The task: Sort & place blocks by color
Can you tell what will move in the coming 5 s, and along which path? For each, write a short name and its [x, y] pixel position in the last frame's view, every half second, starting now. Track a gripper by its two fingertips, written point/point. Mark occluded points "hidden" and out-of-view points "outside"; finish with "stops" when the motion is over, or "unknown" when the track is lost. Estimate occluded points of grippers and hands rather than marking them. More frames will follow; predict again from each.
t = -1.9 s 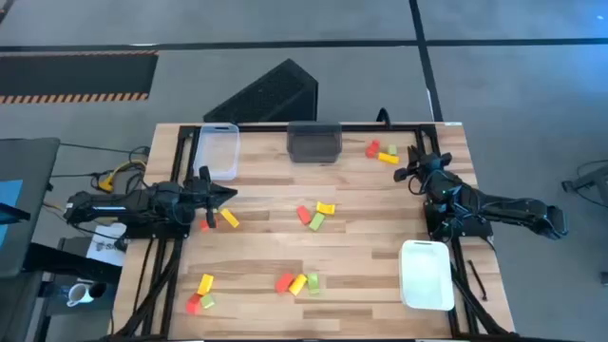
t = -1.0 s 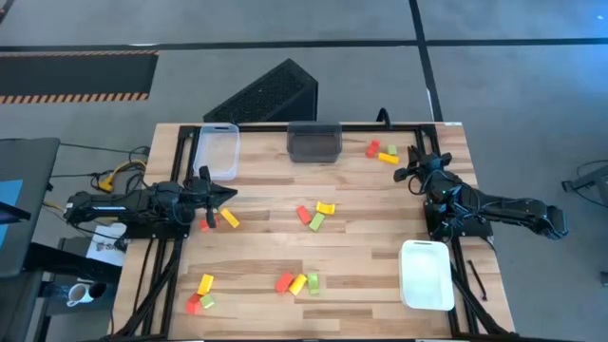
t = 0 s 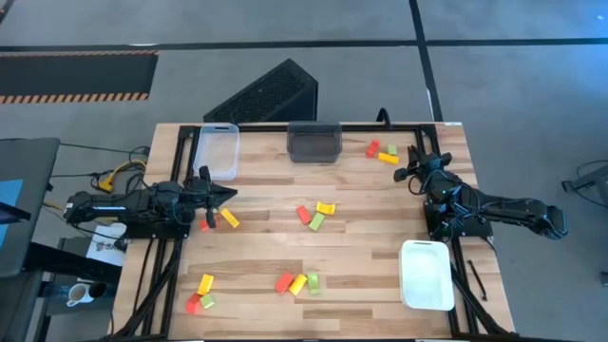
robot's left gripper: [238, 193]/[238, 193] [238, 193]/[238, 193] [238, 190]/[238, 190] [235, 182]/[235, 182] [229, 175]/[229, 179] [225, 163]/[227, 178] [257, 175]/[260, 191] [272, 189]/[274, 204] [270, 193]/[272, 208] [260, 193]/[263, 206] [269, 189]/[273, 203]
robot's right gripper: [408, 147]/[412, 145] [408, 147]/[412, 145] [400, 150]/[403, 148] [380, 167]/[382, 163] [377, 169]/[378, 163] [351, 178]/[352, 166] [331, 200]/[332, 184] [328, 218]/[328, 203] [323, 220]/[323, 206] [329, 222]/[330, 208] [347, 222]/[349, 208]

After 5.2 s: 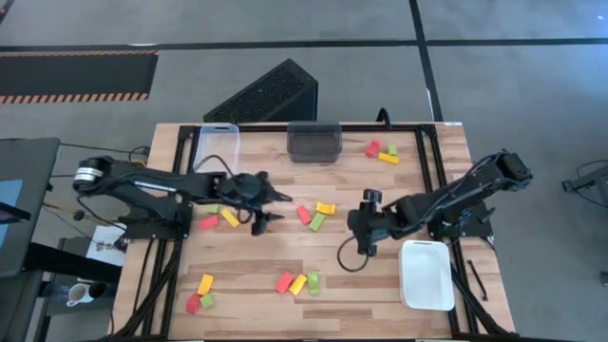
red block: [303, 215] [303, 215] [302, 217] [285, 189] [268, 162] hidden hidden [218, 161] stops
robot's left gripper: [284, 202]/[284, 217] [307, 211]/[300, 224] [306, 210]/[298, 221] [299, 212]/[297, 216] [277, 176]/[276, 182] [221, 141]/[227, 144] [214, 148]/[220, 152] [218, 154]/[229, 161] [237, 167]/[246, 178] [278, 204]/[278, 221] [287, 205]/[286, 224]
robot's right gripper: [352, 229]/[354, 214] [356, 241]/[357, 227] [360, 241]/[361, 226] [359, 236]/[360, 221] [351, 230]/[352, 215] [339, 219]/[339, 204] [338, 217]/[339, 202] [338, 217]/[339, 202] [341, 209]/[344, 195] [337, 207]/[341, 193] [331, 218]/[335, 201]

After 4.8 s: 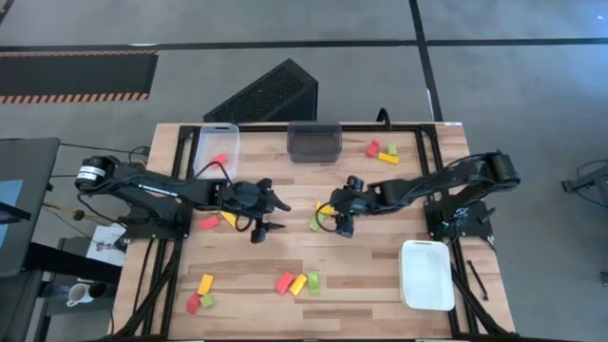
yellow arch block: [326, 208] [326, 208] [326, 208] [326, 208] [327, 207] [326, 175] [316, 135] [311, 135] [313, 152] stops
robot's left gripper: [287, 208]/[285, 226] [295, 195]/[294, 216] [332, 196]/[329, 216] [337, 200]/[335, 218] [333, 204]/[332, 213] [336, 185]/[336, 192] [314, 123]/[316, 129] [313, 126]/[316, 133] [305, 133]/[309, 146] [281, 200]/[278, 217] [275, 243]/[272, 262]
robot's right gripper: [331, 217]/[335, 200] [336, 216]/[339, 199] [354, 218]/[357, 199] [363, 218]/[366, 200] [363, 217]/[366, 199] [362, 216]/[366, 198] [356, 215]/[358, 196] [355, 213]/[358, 193] [355, 212]/[358, 193] [354, 213]/[357, 194] [342, 237]/[343, 216]

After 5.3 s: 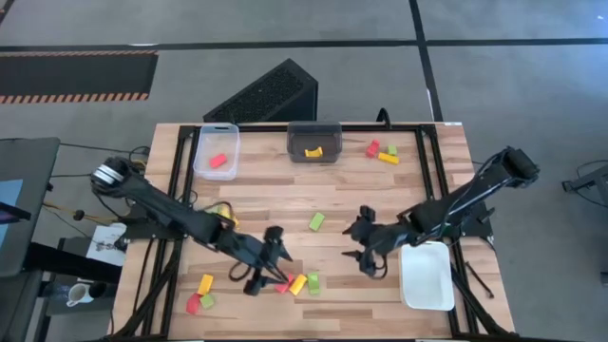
green arch block: [313, 283] [313, 283] hidden hidden hidden [339, 320] [339, 320] hidden [339, 320] stops
robot's left gripper: [292, 262]/[285, 282] [317, 283]/[304, 298] [323, 285]/[308, 293] [320, 284]/[308, 291] [320, 287]/[314, 290] [342, 286]/[341, 287] [356, 312]/[350, 323] [358, 297]/[366, 311] [342, 295]/[350, 304] [321, 215]/[335, 226] [309, 213]/[323, 224]
robot's right gripper: [341, 254]/[342, 234] [347, 266]/[348, 246] [349, 266]/[349, 245] [350, 265]/[350, 244] [359, 260]/[362, 240] [375, 252]/[378, 231] [388, 258]/[388, 236] [396, 267]/[394, 245] [401, 273]/[398, 250] stops

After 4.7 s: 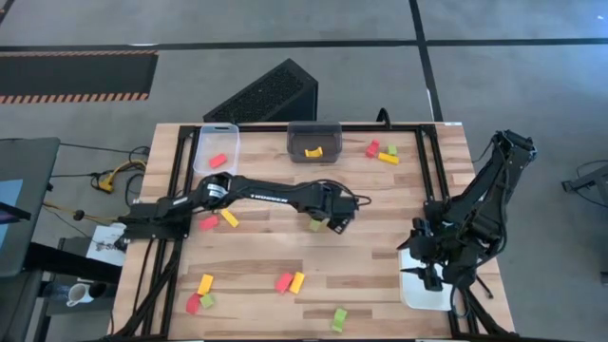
green rectangular block: [316, 221] [316, 221] hidden hidden [395, 256] [404, 257] [411, 268] [415, 280] stops
robot's left gripper: [316, 207]/[330, 218] [311, 214]/[324, 225] [314, 220]/[320, 225] [335, 223]/[339, 227] [396, 254]/[398, 259] [412, 257]/[414, 262] [411, 255]/[415, 266] [413, 261]/[414, 275] [383, 240]/[387, 256] [332, 220]/[337, 236] [294, 204]/[299, 220]
robot's right gripper: [401, 271]/[398, 249] [402, 269]/[399, 246] [402, 268]/[400, 246] [406, 254]/[403, 232] [413, 220]/[408, 199] [416, 213]/[411, 192] [414, 208]/[410, 187] [414, 210]/[409, 190] [411, 213]/[407, 192] [397, 230]/[396, 207] [376, 230]/[379, 209]

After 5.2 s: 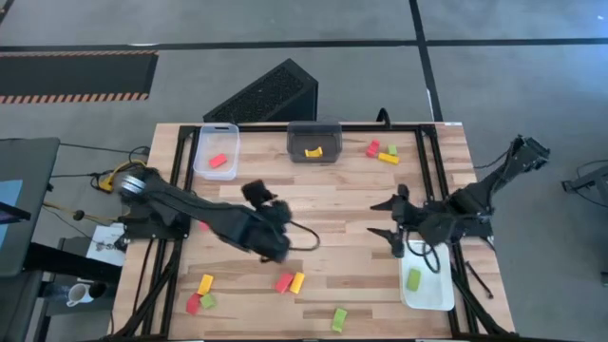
robot's left gripper: [276, 195]/[283, 211] [269, 191]/[275, 206] [267, 193]/[272, 208] [259, 172]/[265, 188] [249, 163]/[255, 178] [242, 162]/[248, 177] stops
robot's right gripper: [366, 228]/[369, 207] [347, 199]/[354, 183] [360, 161]/[374, 152] [380, 147]/[396, 142] [384, 150]/[399, 144] [385, 150]/[401, 145] [382, 162]/[397, 155] [385, 162]/[399, 156] [381, 168]/[393, 161] [386, 169]/[390, 167] [374, 165]/[377, 163]

